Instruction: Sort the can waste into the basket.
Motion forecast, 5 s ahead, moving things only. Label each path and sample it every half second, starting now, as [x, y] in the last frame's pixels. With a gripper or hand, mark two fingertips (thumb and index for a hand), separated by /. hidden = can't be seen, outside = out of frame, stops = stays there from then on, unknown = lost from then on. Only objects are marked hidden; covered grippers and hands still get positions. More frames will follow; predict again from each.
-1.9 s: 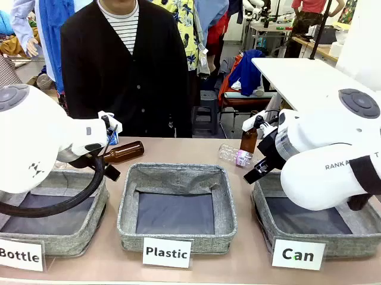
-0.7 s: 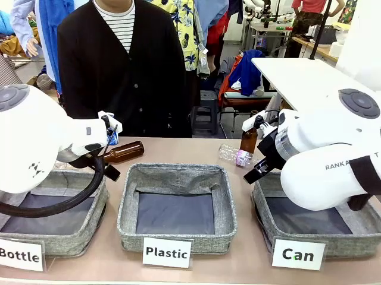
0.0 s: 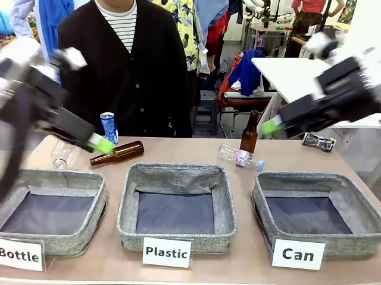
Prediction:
brown glass bottle: [249, 134] [249, 134] [249, 134] [249, 134] [249, 134] [245, 122] [227, 117] [154, 136] [82, 156] [66, 205] [61, 214]
hand on the right: outside outside outside outside [254, 130]/[258, 129] [249, 113]/[251, 116] [229, 103]/[230, 110] [148, 120]/[151, 130] [67, 137]/[72, 150] [57, 191]/[67, 213] [109, 140]/[112, 155]
robot's left gripper: [103, 150]/[91, 149] outside outside outside [61, 110]/[54, 125] [94, 120]/[85, 121] [92, 118]/[83, 119] [88, 117]/[87, 111] outside outside outside
robot's right gripper: [284, 137]/[264, 129] [351, 144]/[346, 116] [346, 160]/[339, 133] [353, 158]/[346, 131] stops

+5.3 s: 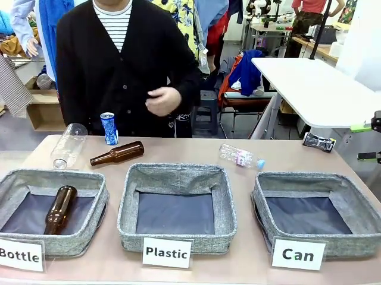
large clear plastic bottle: [69, 146] [69, 146] [69, 146] [69, 146] [69, 146] [69, 146] [69, 146] [80, 123] [126, 131] [164, 177] [175, 210]
hand on the left: outside outside outside outside [100, 120]/[98, 124] [90, 118]/[78, 124] [83, 141]/[51, 148] [89, 114]/[70, 127] [132, 121]/[122, 141] [176, 171]/[163, 191] [161, 171]/[151, 185]
robot's left gripper: outside outside [32, 97]/[45, 101] [56, 108]/[64, 113] [58, 105]/[62, 106] outside outside outside outside outside outside

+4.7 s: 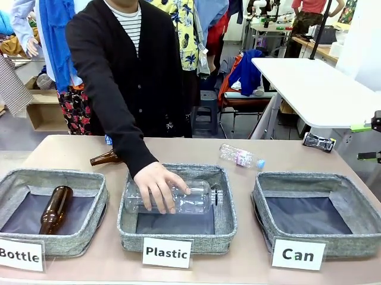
large clear plastic bottle: [171, 197] [177, 219] stops
small plastic bottle with blue cap: [240, 157] [240, 157] [240, 157] [240, 157] [240, 157] [240, 157] [240, 157] [240, 157] [240, 157] [240, 148] [203, 149]
hand on the left: [189, 192]/[173, 212] [142, 157]/[136, 167] [80, 106]/[79, 110] outside outside outside outside outside outside outside outside
hand on the right: outside outside outside outside outside [179, 139]/[185, 141] [199, 118]/[203, 121] [231, 154]/[258, 147] [233, 162]/[257, 153] [229, 153]/[256, 143] [199, 149]/[216, 149]
robot's left gripper: outside outside outside [3, 100]/outside [71, 128]/[57, 121] [78, 131]/[67, 123] [88, 133]/[81, 124] [94, 136]/[89, 127] [109, 134]/[104, 127] [117, 135]/[116, 133] [117, 134]/[116, 131]

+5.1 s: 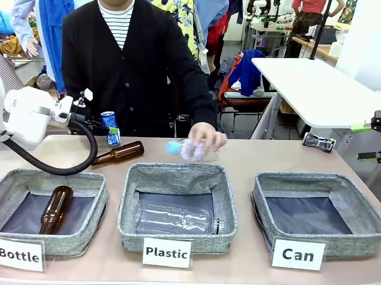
small plastic bottle with blue cap: [193, 150] [170, 191] [172, 198] stops
blue drink can: [111, 128] [58, 124] [8, 144] [28, 144] [47, 145] [186, 182] [281, 188] [320, 186] [321, 187] [319, 208] [319, 224]
brown glass bottle: [120, 153] [120, 153] [120, 153] [120, 153] [120, 153] [120, 153] [120, 153] [120, 153] [120, 153] [114, 152] [85, 144]
hand on the left: outside outside outside outside outside outside outside [121, 141]/[113, 148] [126, 152]/[117, 158] [121, 154]/[114, 161] [90, 138]/[83, 151]
hand on the right: [192, 148]/[206, 151] [165, 163]/[173, 172] [173, 135]/[180, 136] outside outside outside outside outside outside outside outside
robot's left gripper: [117, 133]/[116, 130] [68, 131]/[69, 128] [14, 155]/[21, 148] [15, 155]/[22, 147] [59, 158]/[66, 150] [186, 192]/[191, 178] [307, 206]/[307, 193] [322, 199]/[320, 188] [320, 206]/[318, 186] [328, 211]/[326, 181] [320, 202]/[317, 170]
robot's right gripper: [353, 158]/[346, 130] [353, 158]/[346, 130] [353, 158]/[346, 130] [353, 158]/[347, 130] [353, 158]/[346, 130] outside outside outside stops

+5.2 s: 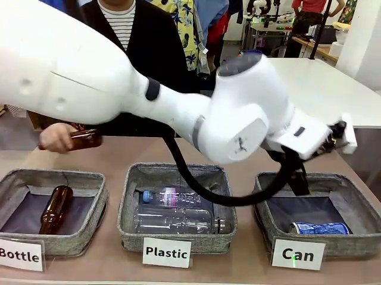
brown glass bottle: [73, 141] [45, 174] [20, 211] [16, 216] [26, 214] stops
hand on the left: [78, 132]/[71, 147] [55, 168]/[35, 181] [35, 210]/[3, 216] [35, 178]/[14, 186] [88, 113]/[95, 123] outside outside outside outside outside outside
robot's left gripper: [307, 194]/[302, 163] [260, 157]/[247, 134] [151, 138]/[146, 124] [148, 143]/[147, 128] [133, 141]/[137, 129] [9, 86]/[36, 99] outside/[15, 108] outside/[11, 100] stops
robot's right gripper: outside [354, 159]/[339, 144] [307, 162]/[295, 144] [312, 152]/[298, 131] [307, 144]/[295, 120] [271, 131]/[275, 90] [291, 139]/[300, 105] [286, 140]/[295, 105] [286, 140]/[295, 105] [291, 120]/[286, 107] [340, 87]/[322, 97]

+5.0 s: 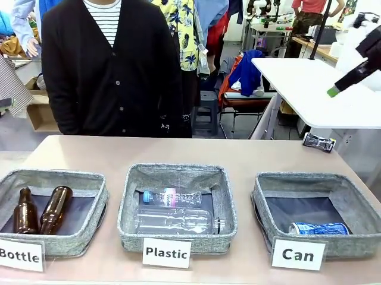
crushed black can: [318, 142] [318, 142] [318, 142] [318, 142] [318, 142] [318, 142] [318, 142] [318, 142] [323, 130] [336, 144] [350, 159]
robot's right gripper: [340, 87]/[322, 97] [351, 88]/[329, 98] [346, 106]/[332, 120] [339, 116]/[332, 128] [325, 132]/[320, 143] [320, 136]/[315, 146] [315, 145]/[312, 150] [314, 148]/[313, 149] [317, 136]/[315, 139] [336, 128]/[335, 130] [348, 167]/[352, 174]

